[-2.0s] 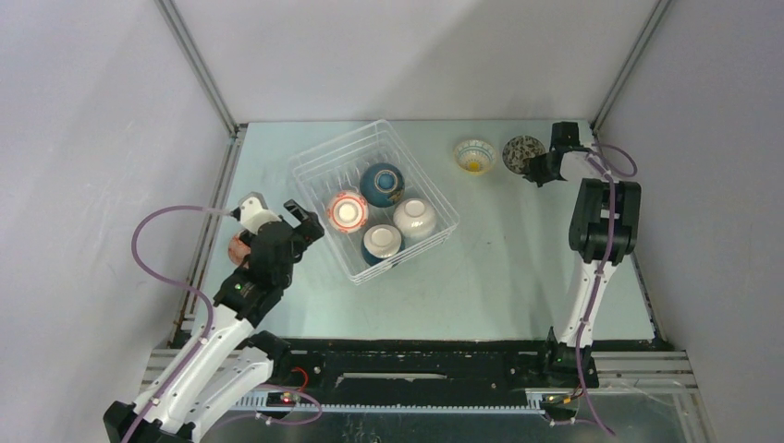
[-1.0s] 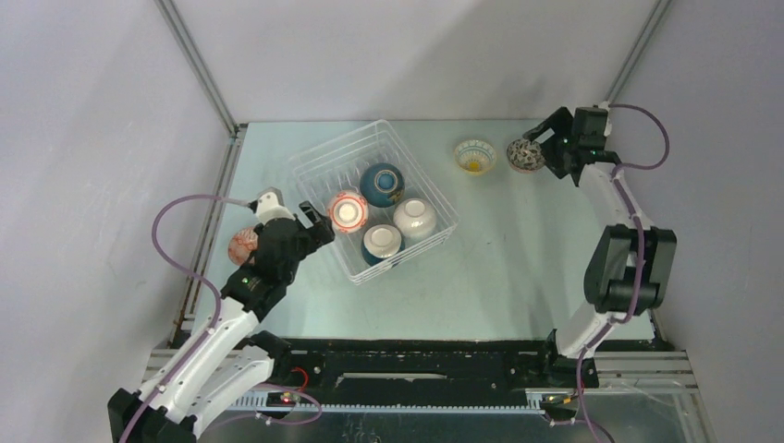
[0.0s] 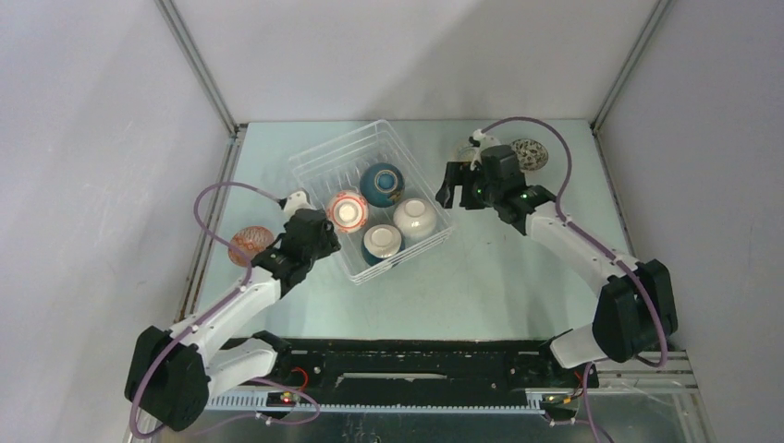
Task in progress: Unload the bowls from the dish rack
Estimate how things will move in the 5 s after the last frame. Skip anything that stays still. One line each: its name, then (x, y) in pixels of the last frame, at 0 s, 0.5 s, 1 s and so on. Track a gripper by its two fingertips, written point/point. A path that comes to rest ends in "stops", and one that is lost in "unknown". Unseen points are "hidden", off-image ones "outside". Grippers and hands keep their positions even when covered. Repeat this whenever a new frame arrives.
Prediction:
robot's left gripper: (318, 241)/(334, 235) (326, 233)/(328, 233) (323, 229)/(331, 227) (310, 222)/(341, 215) (331, 217)/(362, 214) (325, 200)/(358, 198) (330, 199)/(360, 199) (333, 202)/(359, 204) (339, 202)/(355, 203) (333, 201)/(349, 201) (331, 208)/(346, 206)
robot's right gripper: (438, 197)/(467, 195) (437, 209)/(466, 206) (437, 207)/(466, 204) (437, 207)/(465, 203) (424, 214)/(450, 207) (415, 213)/(441, 204) (414, 214)/(440, 204) (415, 216)/(441, 206) (415, 216)/(441, 207) (397, 213)/(419, 208) (373, 201)/(389, 203)

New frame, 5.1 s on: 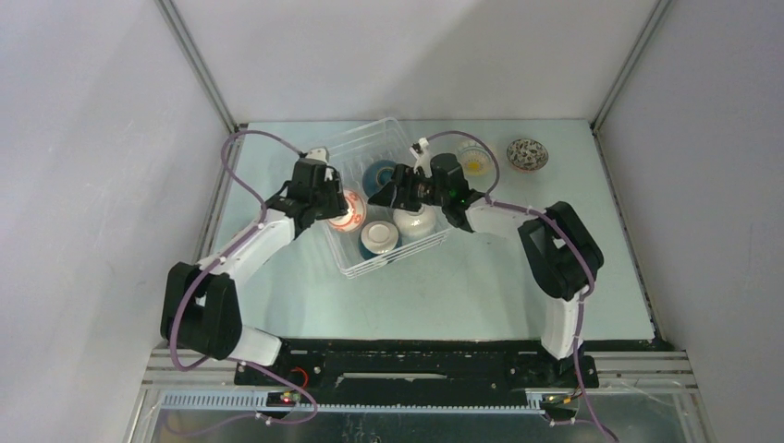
orange and white patterned bowl: (345, 210) (350, 206) (354, 204) (358, 197) (353, 198) (351, 192) (389, 172) (478, 168) (530, 192) (535, 198) (533, 198)
robot's left gripper: (331, 208)/(346, 205) (334, 204)/(347, 201) (336, 203)/(348, 199) (337, 194)/(347, 189) (345, 190)/(351, 187) (307, 181)/(318, 176) (298, 190)/(311, 183) (307, 196)/(320, 189) (322, 201)/(335, 196) stops
robot's right gripper: (369, 200)/(384, 203) (360, 191)/(372, 194) (360, 198)/(368, 201) (360, 189)/(361, 190) (357, 192)/(357, 192) (350, 182)/(350, 182) (376, 157)/(376, 157) (486, 169)/(486, 169) (517, 185)/(517, 185) (521, 194)/(521, 194) (518, 186)/(524, 186)

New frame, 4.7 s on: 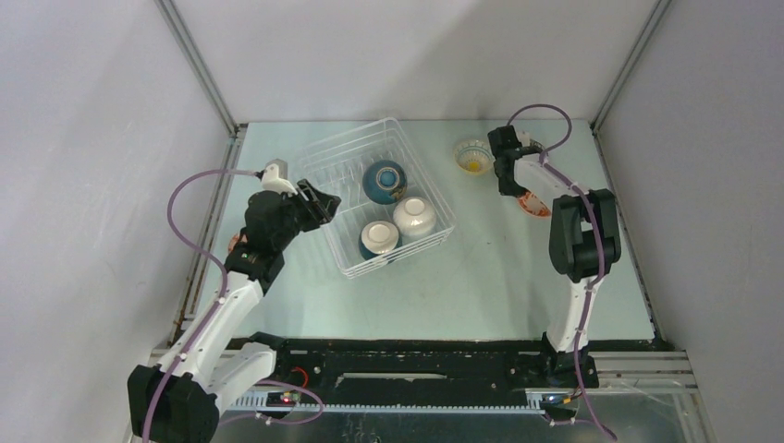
robot's left gripper: (324, 203)/(338, 198) (317, 205)/(335, 198) (287, 213)/(309, 199) (272, 234)/(294, 216) (304, 224)/(329, 212) (348, 186)/(377, 176) (362, 166)/(389, 161) (352, 167)/(375, 162) (360, 168)/(377, 162) stops
robot's right gripper: (520, 194)/(521, 194) (516, 180)/(526, 180) (508, 156)/(527, 156) (506, 155)/(526, 155) (490, 164)/(510, 164) (448, 165)/(477, 161) (435, 174)/(462, 171) (406, 179)/(428, 177) (394, 177)/(410, 178) (393, 182)/(405, 183) (397, 180)/(401, 180)

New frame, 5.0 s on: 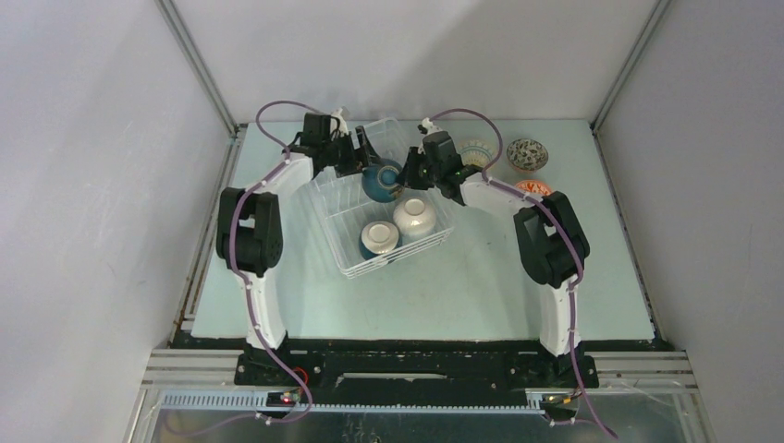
dark blue bowl with brown interior: (382, 180) (384, 181) (386, 182) (391, 181) (396, 180) (398, 182) (397, 185) (398, 178) (400, 165) (431, 190) (457, 215)
robot's left gripper: (363, 171)/(383, 163) (368, 168)/(382, 161) (370, 171)/(384, 164) (374, 171)/(385, 164) (390, 168)/(397, 162) (394, 166)/(395, 165) (397, 167)/(397, 166) (397, 159)/(397, 159) (389, 150)/(389, 150) (427, 172)/(427, 172) (474, 209)/(474, 209)
robot's right gripper: (397, 180)/(402, 180) (400, 180)/(404, 181) (403, 181)/(408, 182) (407, 179)/(412, 179) (414, 180)/(419, 180) (416, 181)/(420, 181) (420, 182)/(424, 182) (425, 162)/(430, 163) (436, 165)/(441, 165) (488, 179)/(494, 179) (559, 194)/(564, 196)

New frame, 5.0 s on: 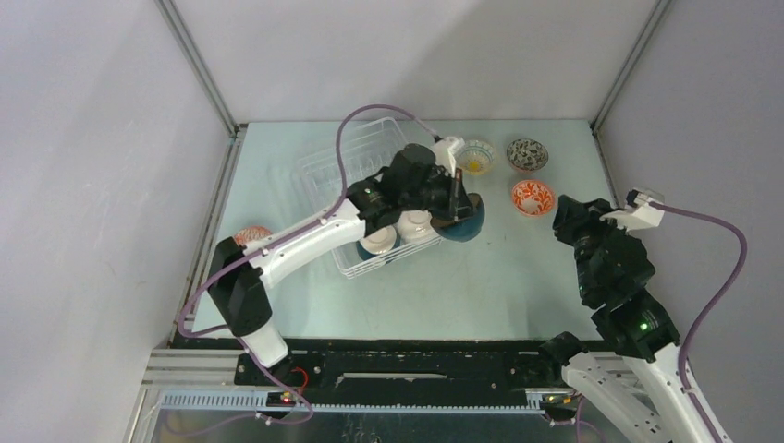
dark blue bowl with brown interior: (459, 217) (481, 240) (483, 238) (486, 232) (486, 226) (485, 217) (476, 202) (482, 201) stops
robot's left gripper: (477, 212)/(477, 212) (502, 246)/(502, 246) (508, 263)/(508, 263) (509, 248)/(509, 248) (509, 251)/(509, 251) (500, 234)/(500, 234) (495, 217)/(495, 217) (501, 214)/(503, 217) (499, 206)/(508, 220) (467, 161)/(489, 177) (374, 180)/(402, 184)
robot's right gripper: (562, 196)/(567, 198) (574, 218)/(579, 221) (564, 231)/(569, 235) (584, 239)/(588, 243) (587, 245)/(590, 249) (589, 246)/(592, 250) (589, 246)/(593, 251) (591, 248)/(595, 252) (584, 249)/(588, 253) (527, 242)/(536, 250) (482, 225)/(509, 243)

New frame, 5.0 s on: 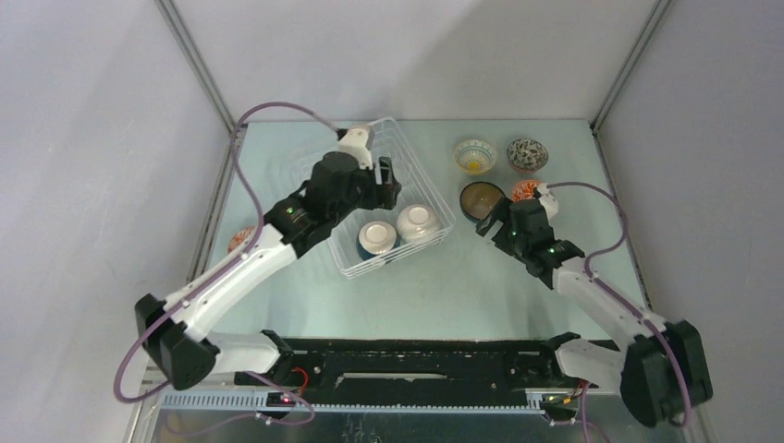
teal bowl with white base: (377, 241) (377, 241) (377, 241) (377, 241) (375, 240) (370, 235) (366, 230) (366, 224) stops
robot's left gripper: (370, 181)/(399, 184) (342, 192)/(372, 190) (337, 195)/(366, 191) (344, 200)/(370, 198) (360, 221)/(375, 221) (361, 226)/(370, 226) (350, 213)/(358, 212) (345, 199)/(360, 197) (340, 215)/(357, 211) (337, 212)/(354, 206) (346, 214)/(365, 206)
robot's right gripper: (480, 225)/(507, 242) (466, 217)/(492, 230) (472, 207)/(494, 218) (468, 196)/(494, 206) (464, 188)/(491, 193) (439, 199)/(465, 197) (399, 210)/(423, 204) (378, 206)/(400, 201) (372, 214)/(392, 209) (382, 205)/(391, 205) (389, 205)/(397, 206)

